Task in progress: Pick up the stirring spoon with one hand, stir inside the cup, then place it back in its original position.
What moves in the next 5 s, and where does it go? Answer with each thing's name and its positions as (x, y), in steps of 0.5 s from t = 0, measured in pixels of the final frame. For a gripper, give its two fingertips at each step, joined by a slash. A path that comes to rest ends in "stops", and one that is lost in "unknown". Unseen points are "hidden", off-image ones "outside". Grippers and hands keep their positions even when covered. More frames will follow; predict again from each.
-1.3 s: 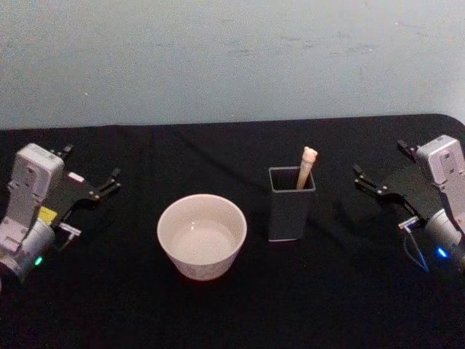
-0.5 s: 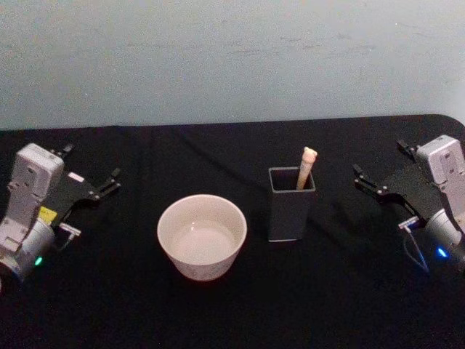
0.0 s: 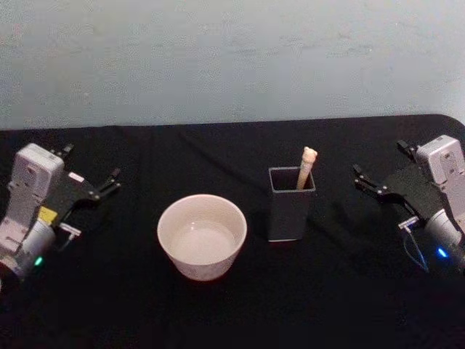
metal spoon with beige handle: (299, 190) (299, 190) (299, 190) (299, 190) (299, 190) (299, 190) (299, 190) (299, 190) (300, 190) (301, 190) (303, 172)
robot's right gripper: (359, 169)/(401, 145) (358, 166)/(399, 143) (347, 181)/(385, 156) (315, 182)/(350, 156) (294, 167)/(329, 144) (288, 165)/(322, 143) (288, 165)/(322, 143) (291, 162)/(317, 145) (300, 157)/(310, 151) (302, 156)/(309, 151) (304, 143)/(312, 139)

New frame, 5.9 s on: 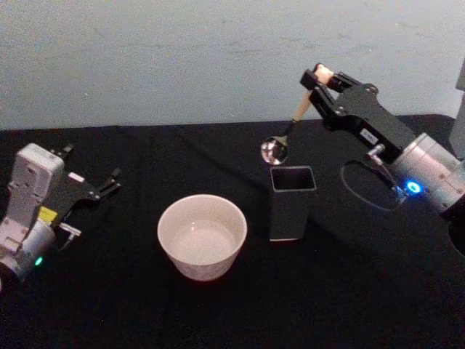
metal spoon with beige handle: (296, 118) (253, 149) (228, 193) (216, 214) (204, 221) (209, 223) (217, 223) (215, 227) (208, 211) (209, 206) (217, 217)
robot's right gripper: (307, 76)/(315, 71) (252, 110)/(259, 104) (223, 161)/(229, 153) (208, 191)/(213, 182) (193, 194)/(198, 185) (206, 167)/(213, 160) (224, 179)/(230, 172) (203, 201)/(208, 193) (190, 183)/(195, 175) (200, 167)/(206, 160) (207, 187)/(212, 179)

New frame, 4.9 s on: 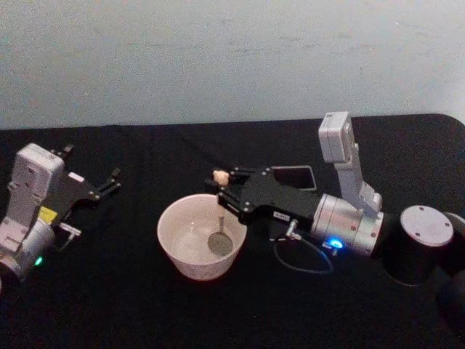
metal spoon with beige handle: (221, 214) (200, 218) (205, 204) (213, 208) (206, 221) (206, 202) (216, 183) (247, 149) (276, 124) (288, 133) (301, 142)
robot's right gripper: (209, 183)/(215, 175) (183, 195)/(188, 187) (191, 164)/(197, 157) (211, 179)/(216, 172) (190, 190)/(195, 183) (197, 166)/(203, 159) (210, 148)/(216, 142) (244, 104)/(251, 100) (296, 74)/(303, 71) (319, 81)/(327, 79) (315, 98)/(323, 95)

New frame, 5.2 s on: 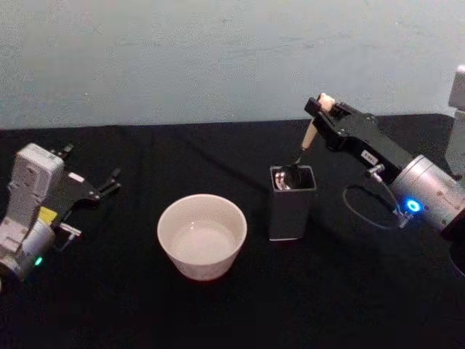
metal spoon with beige handle: (305, 145) (301, 165) (298, 182) (297, 184) (297, 184) (298, 184) (298, 188) stops
robot's right gripper: (313, 105)/(320, 102) (304, 132)/(311, 129) (299, 145)/(306, 142) (298, 147)/(306, 144) (298, 147)/(306, 144) (299, 147)/(306, 144) (292, 148)/(310, 141) (285, 152)/(318, 139) (282, 149)/(316, 135) (316, 83)/(360, 71) (343, 128)/(387, 122)

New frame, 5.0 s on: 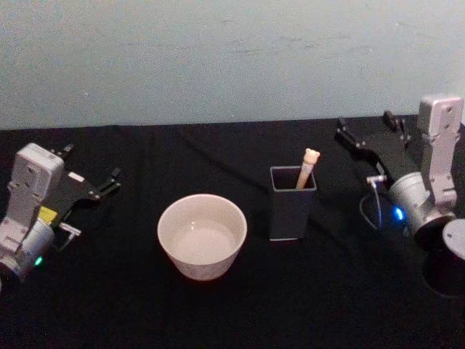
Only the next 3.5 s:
robot's right gripper: (343, 125)/(387, 118) (345, 146)/(387, 141) stops

